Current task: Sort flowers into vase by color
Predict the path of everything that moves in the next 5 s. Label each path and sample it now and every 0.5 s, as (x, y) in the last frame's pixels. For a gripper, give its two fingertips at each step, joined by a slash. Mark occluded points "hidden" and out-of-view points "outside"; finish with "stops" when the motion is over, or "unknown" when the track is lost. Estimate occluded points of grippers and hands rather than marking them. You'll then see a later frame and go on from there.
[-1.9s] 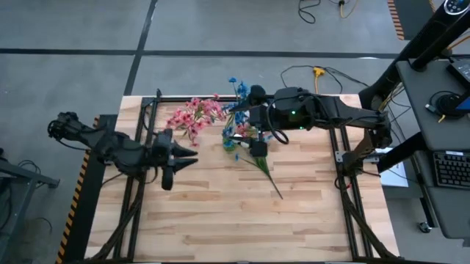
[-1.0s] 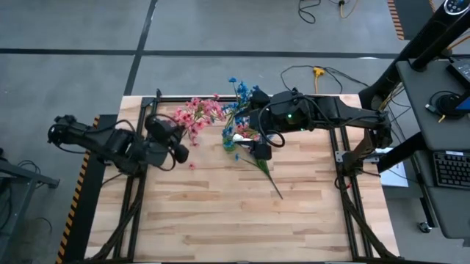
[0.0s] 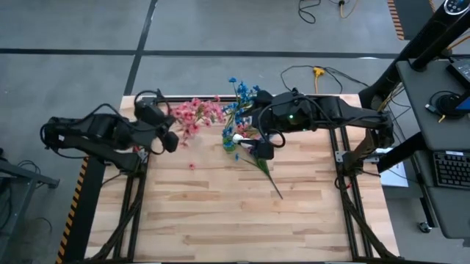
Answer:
robot's left gripper: (177, 117)/(177, 117) (170, 116)/(170, 116) (178, 146)/(178, 146) (176, 173)/(176, 173) (175, 202)/(175, 202) (182, 218)/(182, 218) (187, 208)/(187, 208) (196, 214)/(196, 214) (205, 219)/(205, 219) (207, 213)/(207, 213) (207, 213)/(207, 213)
robot's right gripper: (239, 141)/(239, 118) (253, 143)/(256, 122) (263, 156)/(269, 136) (271, 167)/(280, 150) (267, 174)/(275, 158) (264, 175)/(271, 160) (260, 173)/(268, 159) (259, 174)/(266, 161) (260, 173)/(265, 164) (262, 170)/(263, 167) (265, 167)/(265, 167)

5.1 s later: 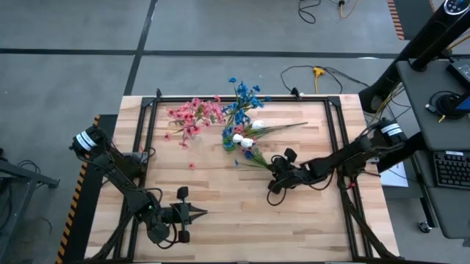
blue flower bunch: (258, 161) (263, 170) (265, 180) (263, 181) (266, 175) (276, 167) (281, 164) (279, 166) (278, 168) stops
pink flower bunch: (260, 131) (256, 143) (255, 164) (252, 178) (252, 177) (256, 173) (258, 171) (258, 172) (258, 174) (257, 176) (256, 180)
robot's left gripper: (207, 212)/(207, 212) (209, 208)/(209, 208) (213, 217)/(213, 217) (215, 211)/(215, 211) (216, 210)/(216, 210) (216, 210)/(216, 210) (223, 202)/(223, 204) (243, 186)/(247, 198) (250, 169)/(257, 179) (255, 164)/(260, 173) (258, 165)/(261, 171)
robot's right gripper: (266, 167)/(267, 166) (274, 171)/(274, 170) (279, 185)/(279, 184) (276, 187)/(276, 186) (283, 181)/(283, 180) (297, 170)/(297, 170) (299, 169)/(298, 169) (295, 172)/(295, 172) (294, 174)/(294, 174) stops

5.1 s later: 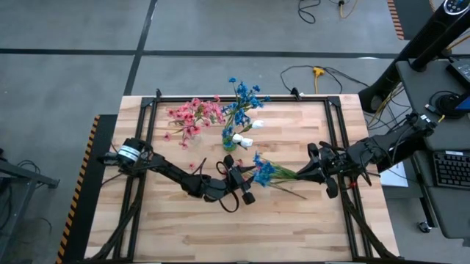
blue flower bunch: (277, 172) (277, 171) (279, 169) (281, 168) (282, 165) (283, 164) (280, 166) (265, 174) (250, 189) (237, 195) (224, 201)
robot's left gripper: (258, 166)/(260, 170) (258, 169)/(258, 169) (257, 171)/(257, 171) (257, 172)/(257, 172) (256, 170)/(257, 173) (250, 168)/(256, 177) (244, 171)/(251, 183) (240, 183)/(243, 198) (234, 195)/(235, 211) (238, 195)/(239, 210) (247, 192)/(250, 208)
robot's right gripper: (295, 177)/(295, 176) (297, 175)/(296, 175) (299, 173)/(298, 173) (301, 172)/(300, 171) (303, 169)/(302, 168) (303, 169)/(302, 168) (303, 169)/(302, 168) (285, 177)/(285, 176) (268, 191)/(268, 189) (253, 198)/(253, 197) (240, 206)/(240, 205)

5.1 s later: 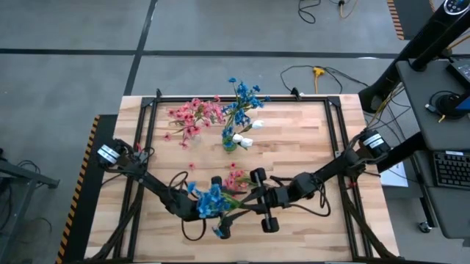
blue flower bunch: (222, 202) (221, 203) (221, 198) (223, 201) (223, 196) (224, 191) (224, 189) (226, 185) (236, 175) (252, 149) (268, 124)
robot's left gripper: (247, 193)/(250, 209) (249, 199)/(250, 204) (247, 199)/(247, 200) (242, 199)/(242, 199) (231, 195)/(231, 195) (233, 189)/(233, 189) (233, 189)/(234, 189) (233, 189)/(234, 191) (223, 194)/(225, 205) (216, 214)/(215, 224) (201, 187)/(202, 196)
robot's right gripper: (239, 206)/(239, 205) (239, 206)/(239, 205) (236, 198)/(236, 197) (236, 199)/(235, 192) (246, 195)/(245, 180) (232, 201)/(232, 182) (226, 194)/(226, 184) (226, 189)/(226, 188) (234, 184)/(234, 182) (260, 153)/(261, 151) (271, 117)/(272, 116)

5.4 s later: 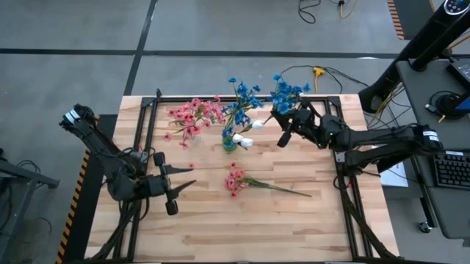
blue flower bunch: (282, 102) (276, 99) (276, 102) (273, 105) (266, 105) (259, 106) (256, 107) (254, 107) (250, 106) stops
robot's left gripper: (193, 171)/(196, 180) (188, 161)/(191, 169) (188, 161)/(191, 169) (181, 151)/(186, 158) (178, 147)/(184, 154) stops
robot's right gripper: (271, 110)/(271, 109) (261, 108)/(262, 107) (261, 110)/(262, 109) (256, 114)/(257, 113) (251, 109)/(251, 108) (245, 109)/(246, 108) (243, 110)/(243, 109) (242, 109)/(242, 108) stops

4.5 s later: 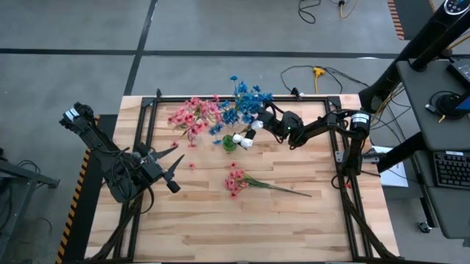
robot's right gripper: (239, 107)/(239, 106) (239, 108)/(239, 107) (238, 106)/(239, 105) (237, 106)/(237, 105) (236, 107)/(237, 106) (235, 109)/(237, 105) (234, 113)/(238, 105) (236, 114)/(240, 105) (238, 116)/(243, 106) (243, 116)/(248, 106) (245, 118)/(250, 107)

